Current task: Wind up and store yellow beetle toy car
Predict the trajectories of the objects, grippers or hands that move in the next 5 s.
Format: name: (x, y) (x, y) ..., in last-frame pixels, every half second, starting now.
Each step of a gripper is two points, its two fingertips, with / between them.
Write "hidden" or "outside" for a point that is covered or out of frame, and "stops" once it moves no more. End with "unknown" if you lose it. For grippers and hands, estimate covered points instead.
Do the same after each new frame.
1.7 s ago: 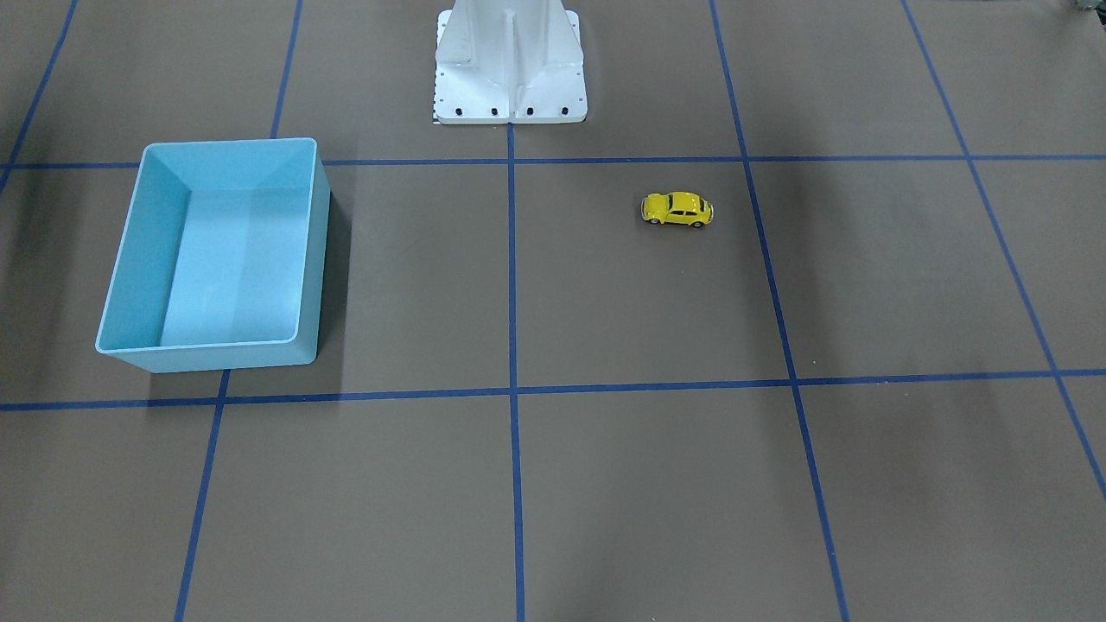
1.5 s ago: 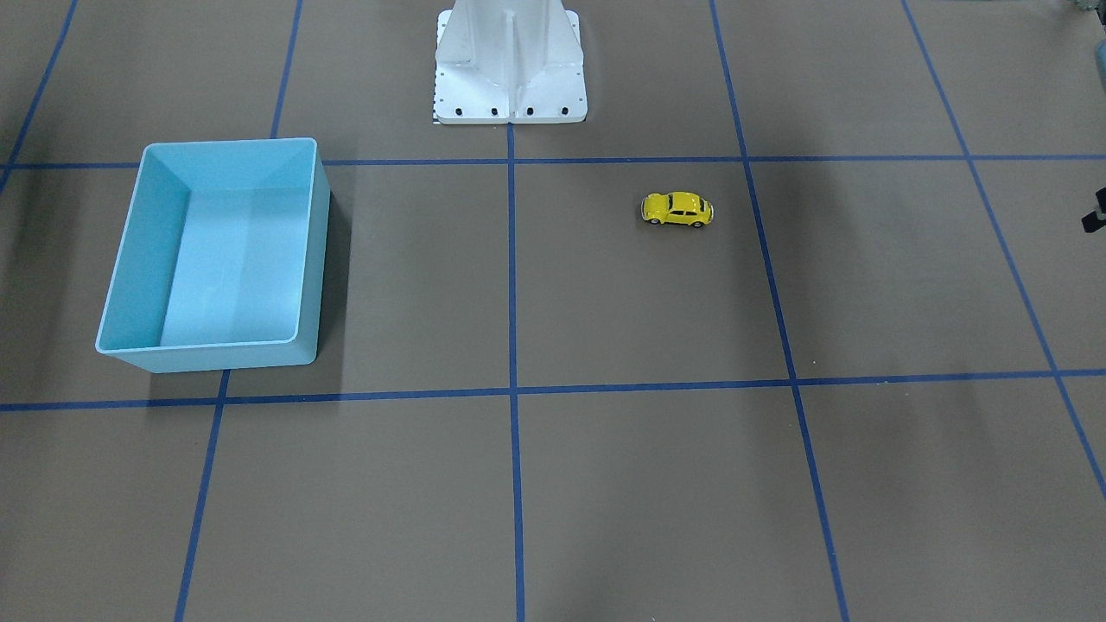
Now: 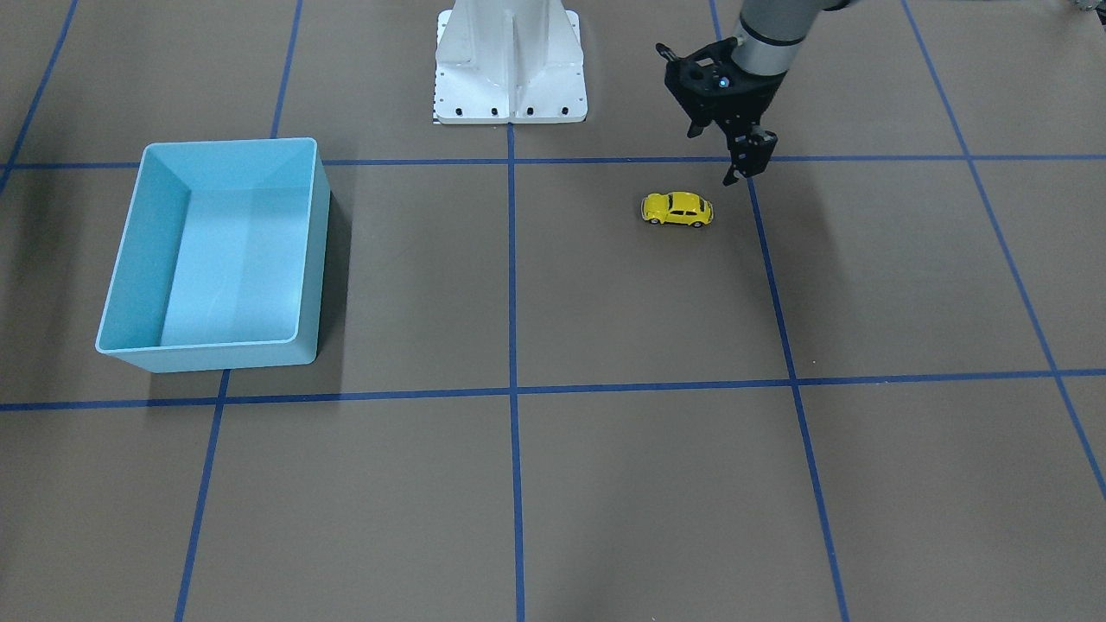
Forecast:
yellow beetle toy car: (677, 209) (677, 209) (677, 209) (677, 209) (677, 209) (677, 209) (677, 209) (677, 209) (677, 209) (695, 221) (726, 243)
robot's left gripper: (729, 185)/(696, 141) (692, 165)/(673, 121) (674, 188)/(669, 142) (662, 215)/(660, 169) (667, 228)/(664, 183) (666, 226)/(663, 183) (662, 227)/(660, 185) (661, 229)/(660, 190) (663, 230)/(661, 194) (664, 221)/(662, 196) (695, 218)/(692, 192)

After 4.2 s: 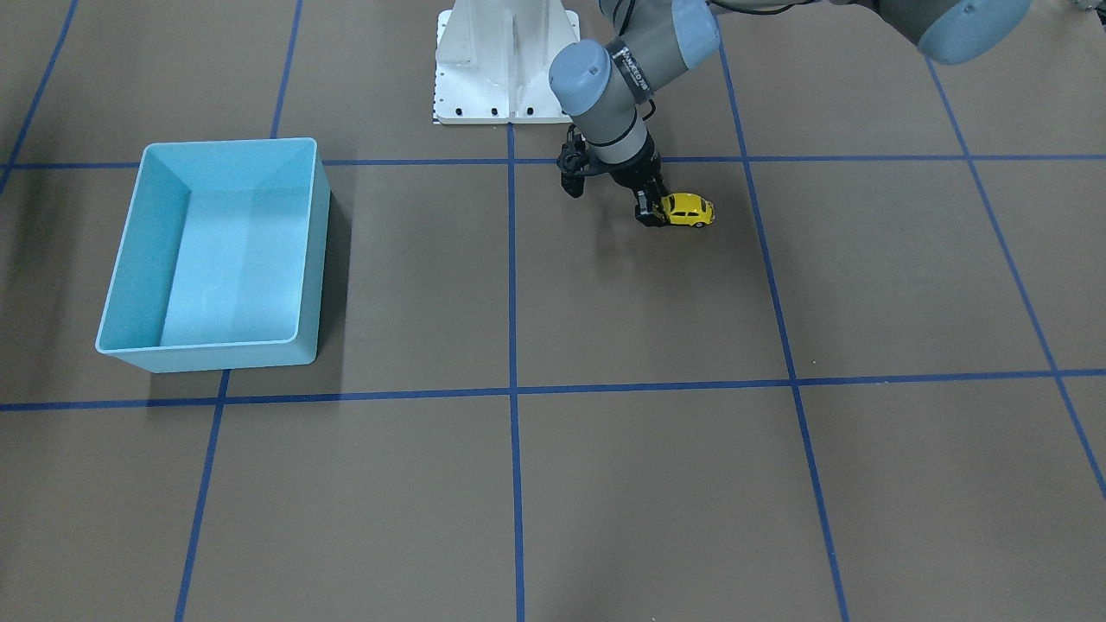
yellow beetle toy car: (677, 209) (709, 231) (740, 253) (762, 285) (769, 315) (768, 317) (766, 320) (767, 322) (773, 323) (779, 324) (785, 326)
robot's left gripper: (664, 227)/(662, 197) (674, 216)/(672, 191) (717, 241)/(714, 215) (760, 308)/(755, 279) (751, 333)/(748, 304) (746, 336)/(744, 306) (751, 335)/(748, 305) (756, 336)/(754, 307) (761, 337)/(759, 308) (767, 340)/(764, 311) (771, 340)/(769, 312)

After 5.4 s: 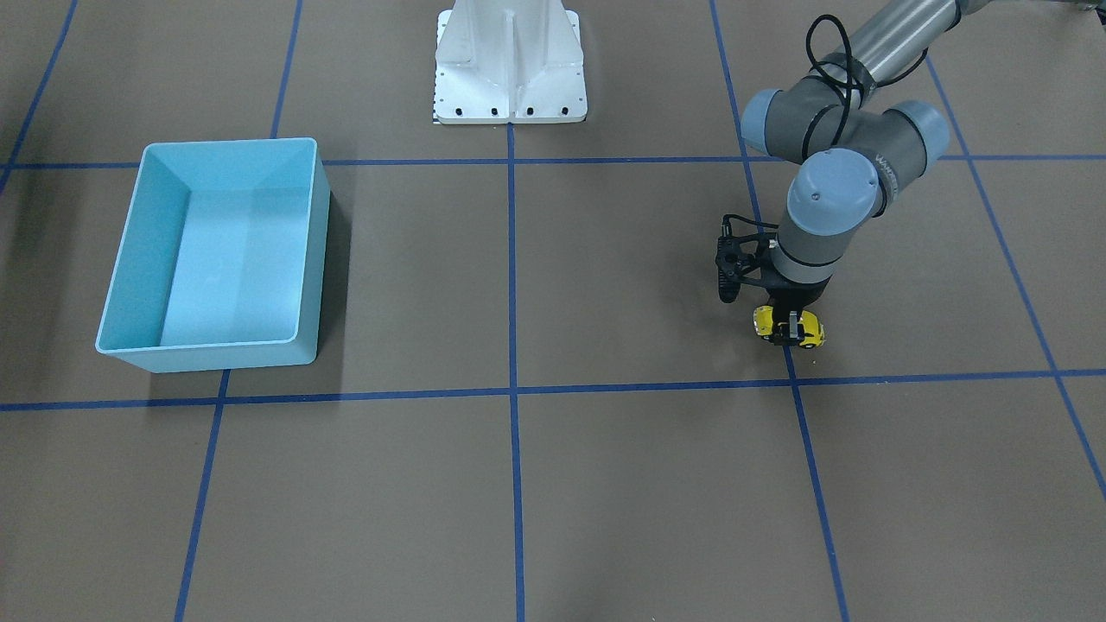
yellow beetle toy car: (788, 327) (801, 325) (815, 324) (828, 323) (841, 322) (854, 322) (867, 321) (879, 320) (891, 318) stops
robot's left gripper: (775, 340)/(773, 311) (787, 340)/(785, 311) (796, 338)/(795, 309) (811, 336)/(810, 308) (830, 336)/(829, 308) (838, 335)/(836, 307) (851, 333)/(850, 305) (858, 330)/(857, 303) (876, 331)/(875, 304) (889, 331)/(888, 304) (894, 333)/(893, 304)

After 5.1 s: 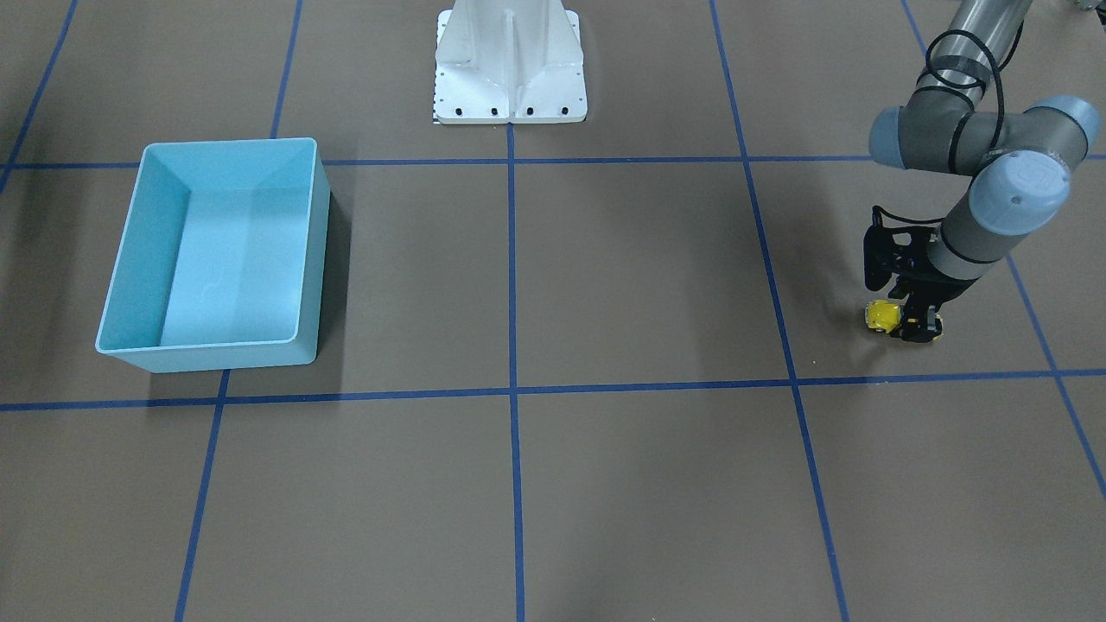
yellow beetle toy car: (900, 320) (751, 289) (505, 235) (370, 204) stops
robot's left gripper: (897, 335)/(895, 303) (941, 353)/(923, 299) (976, 349)/(937, 298) (1033, 336)/(969, 303) (1087, 330)/(1016, 307) outside/(1076, 277) outside outside stops
robot's right gripper: outside outside outside outside outside (190, 114)/(117, 139) (281, 33)/(215, 70) (320, 54)/(265, 95) (345, 99)/(310, 139) (376, 148)/(353, 189) (390, 173)/(375, 215)

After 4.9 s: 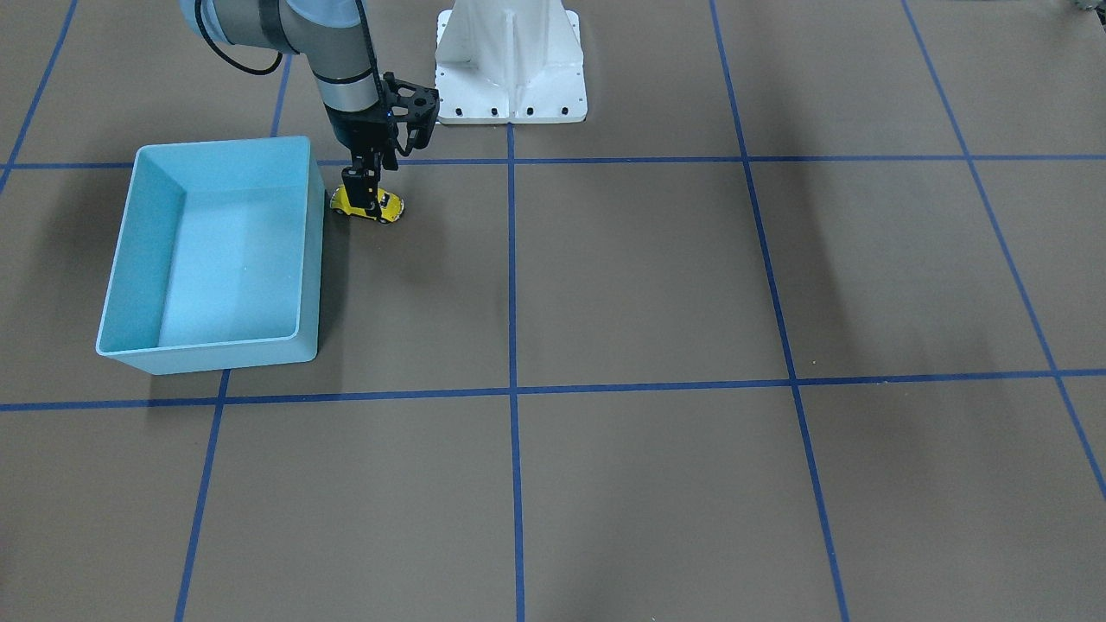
yellow beetle toy car: (366, 202) (366, 202) (366, 202) (366, 202) (367, 202) (370, 204) (373, 206) (330, 217) (292, 230) (255, 243) (233, 251)
robot's right gripper: (389, 172)/(374, 214) (386, 177)/(370, 219) (380, 177)/(365, 219) (378, 177)/(363, 219) (379, 180)/(366, 216) (381, 189)/(374, 210) (406, 189)/(396, 214) (324, 203)/(314, 233) (229, 202)/(222, 230) (233, 228)/(229, 254) (242, 234)/(238, 260)

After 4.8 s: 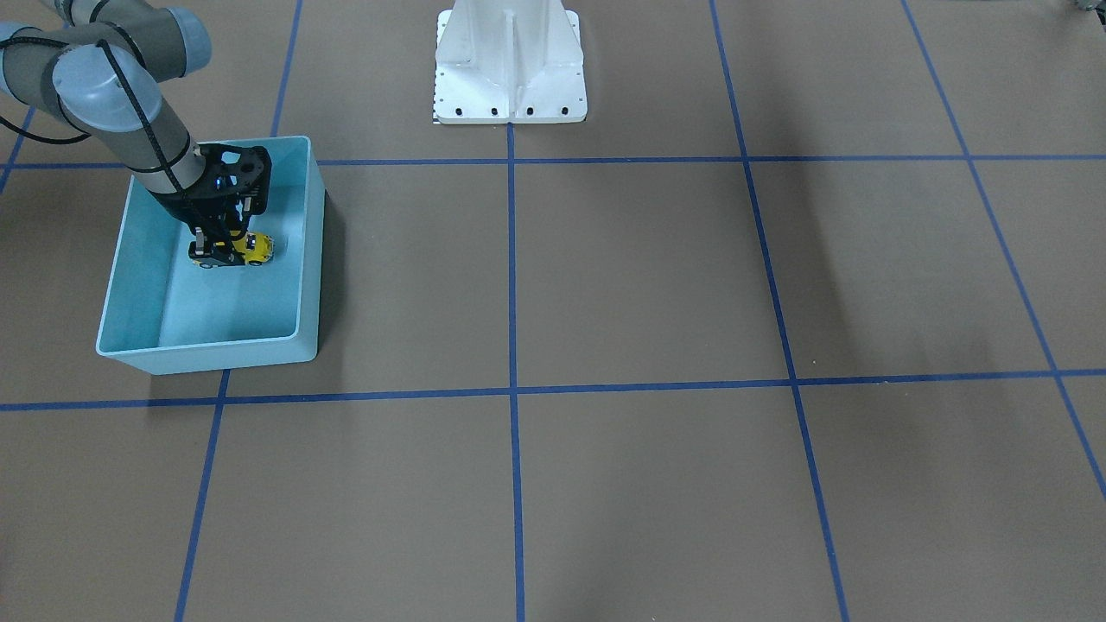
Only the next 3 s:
robot's right gripper: (241, 235)/(237, 260) (242, 214)/(235, 261) (204, 171)/(181, 226) (76, 156)/outside outside outside outside

